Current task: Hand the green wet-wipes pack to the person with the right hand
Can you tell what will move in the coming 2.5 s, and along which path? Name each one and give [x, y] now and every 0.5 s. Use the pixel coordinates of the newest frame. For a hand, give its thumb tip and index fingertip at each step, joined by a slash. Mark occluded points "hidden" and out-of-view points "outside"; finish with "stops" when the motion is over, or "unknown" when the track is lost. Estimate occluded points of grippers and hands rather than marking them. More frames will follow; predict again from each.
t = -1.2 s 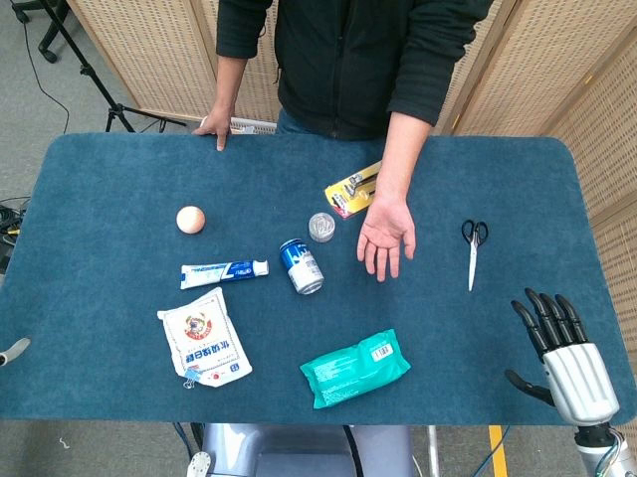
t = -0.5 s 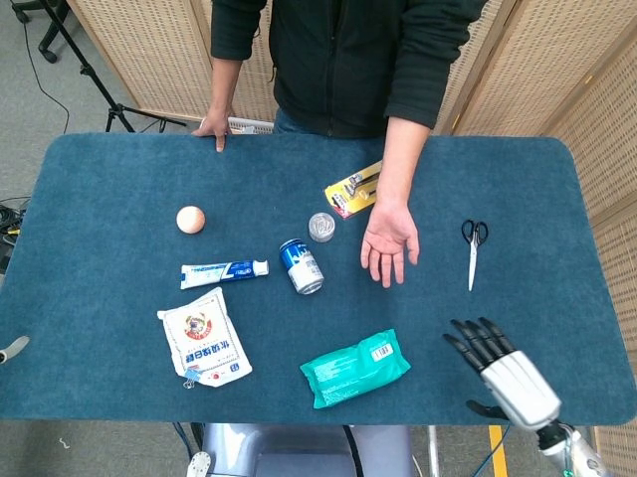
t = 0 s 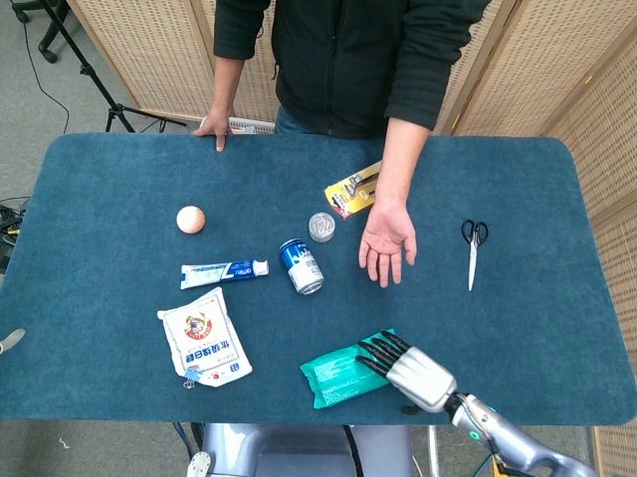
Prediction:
green wet-wipes pack: [355, 369] [354, 370] [364, 336] [377, 271] [378, 243] [378, 244]
right robot hand: [402, 409]/[356, 358] [381, 392]/[343, 350] [389, 356]/[358, 314] [399, 300]/[379, 250] [393, 276]/[380, 212] [404, 279]/[395, 204]

